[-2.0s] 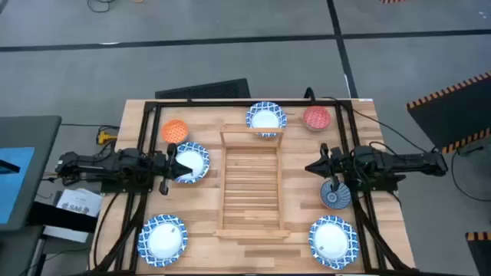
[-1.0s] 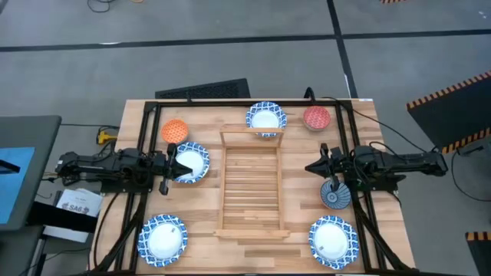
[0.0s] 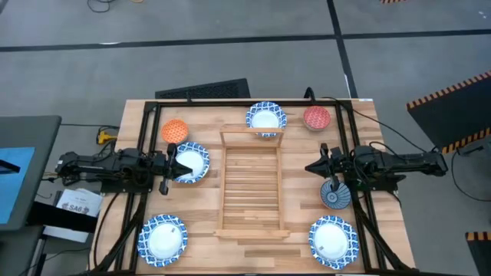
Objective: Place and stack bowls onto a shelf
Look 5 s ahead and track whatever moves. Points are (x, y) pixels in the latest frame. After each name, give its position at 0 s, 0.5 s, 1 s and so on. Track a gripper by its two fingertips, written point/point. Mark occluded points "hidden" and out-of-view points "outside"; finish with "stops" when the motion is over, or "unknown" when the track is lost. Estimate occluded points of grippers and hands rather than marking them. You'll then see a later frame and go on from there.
red patterned bowl: (317, 118) (317, 118) (317, 118) (317, 118) (317, 118) (317, 118) (317, 118) (316, 118) (314, 118) (314, 122) (306, 150)
robot's right gripper: (305, 169)/(305, 168) (305, 169)/(305, 168) (305, 169)/(305, 168) (305, 169)/(305, 168) (316, 153)/(315, 152) (322, 116)/(322, 115) (320, 118)/(322, 119) (323, 123)/(331, 129) (318, 126)/(324, 130) (323, 123)/(324, 124) (318, 155)/(319, 155)

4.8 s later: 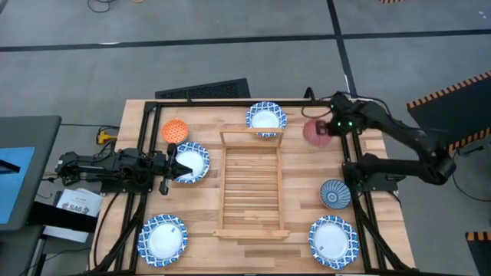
red patterned bowl: (318, 133) (288, 176) (255, 169) (252, 165) (250, 161) stops
robot's left gripper: (192, 171)/(192, 171) (192, 171)/(192, 171) (192, 171)/(192, 171) (192, 171)/(192, 171) (192, 171)/(192, 171) (192, 171)/(192, 171) (192, 171)/(192, 171) (192, 171)/(192, 171) (192, 171)/(192, 171) (186, 154)/(186, 154) (185, 147)/(185, 148)
robot's right gripper: (325, 136)/(326, 136) (293, 175)/(293, 175) (263, 171)/(264, 171) (259, 165)/(261, 165) (258, 161)/(260, 161) (258, 159)/(262, 160) (262, 156)/(272, 156) (298, 170)/(306, 163) (297, 176)/(302, 170) (286, 159)/(288, 153) (277, 158)/(279, 153)

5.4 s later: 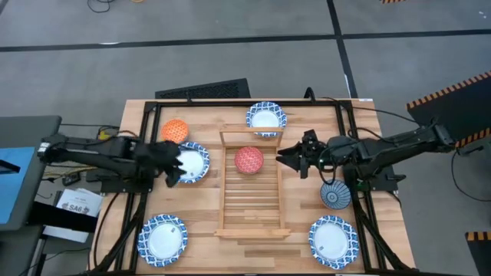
blue-rimmed white plate: (188, 163) (190, 164) (193, 165) (205, 171) (231, 183) (245, 192) (249, 197) (251, 200) (250, 201) stops
robot's left gripper: (184, 166)/(187, 173) (191, 176)/(193, 185) (190, 179)/(191, 185) (201, 190)/(201, 190) (214, 191)/(214, 191) (229, 201)/(229, 201) (232, 204)/(232, 204) (239, 206)/(235, 209) (236, 204)/(229, 209) (224, 189)/(219, 197) (218, 155)/(218, 164)

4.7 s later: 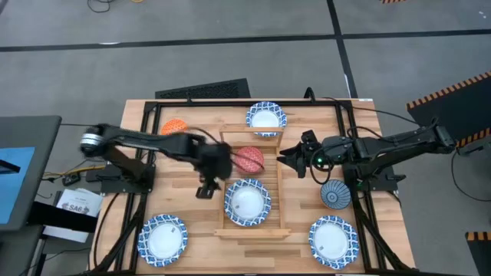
orange patterned bowl: (175, 132) (175, 132) (175, 132) (175, 132) (176, 134) (182, 144) (220, 162) (245, 159) (249, 158) stops
robot's left gripper: (225, 181)/(222, 190) (207, 147)/(208, 155) (180, 139)/(186, 143) (177, 141)/(182, 146) (177, 142)/(180, 146) (188, 153)/(188, 153) (215, 183)/(215, 183) (241, 176)/(241, 176) (244, 170)/(244, 170) stops
robot's right gripper: (277, 158)/(280, 153) (277, 157)/(280, 152) (277, 157)/(279, 152) (277, 157)/(280, 152) (277, 157)/(280, 152) (277, 157)/(280, 151) (277, 157)/(280, 151) (288, 141)/(288, 135) (293, 141)/(293, 135) stops

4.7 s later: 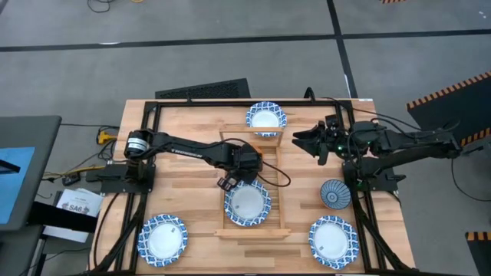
blue-rimmed white plate: (266, 120) (266, 120) (266, 120) (266, 120) (266, 120) (266, 120) (266, 120) (270, 118) (277, 114) (293, 111) (298, 122)
robot's left gripper: (243, 171)/(243, 171) (246, 168)/(243, 172) (247, 166)/(244, 173) (235, 129)/(234, 135) (200, 120)/(201, 125) stops
robot's right gripper: (293, 140)/(293, 134) (293, 140)/(293, 134) (293, 139)/(294, 133) (293, 139)/(294, 133) (292, 127)/(295, 125) (291, 112)/(299, 113) (282, 120)/(289, 122) (278, 127)/(285, 129) (282, 121)/(282, 121) (313, 116)/(313, 116) (310, 122)/(311, 122)

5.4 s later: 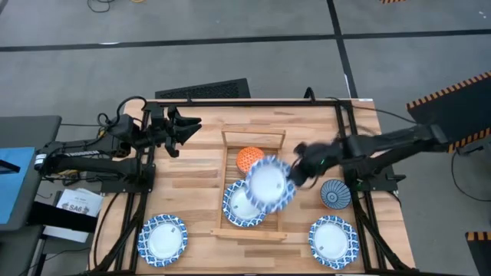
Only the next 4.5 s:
blue-rimmed white plate: (271, 184) (255, 193) (246, 203) (245, 206) (245, 202) stops
robot's right gripper: (286, 178)/(286, 178) (270, 197)/(270, 197) (264, 209)/(265, 209) (260, 203)/(262, 203) (258, 200)/(265, 199) (285, 192)/(294, 186) (299, 190)/(307, 186) (320, 201)/(330, 197) (320, 206)/(330, 203) (322, 205)/(323, 205)

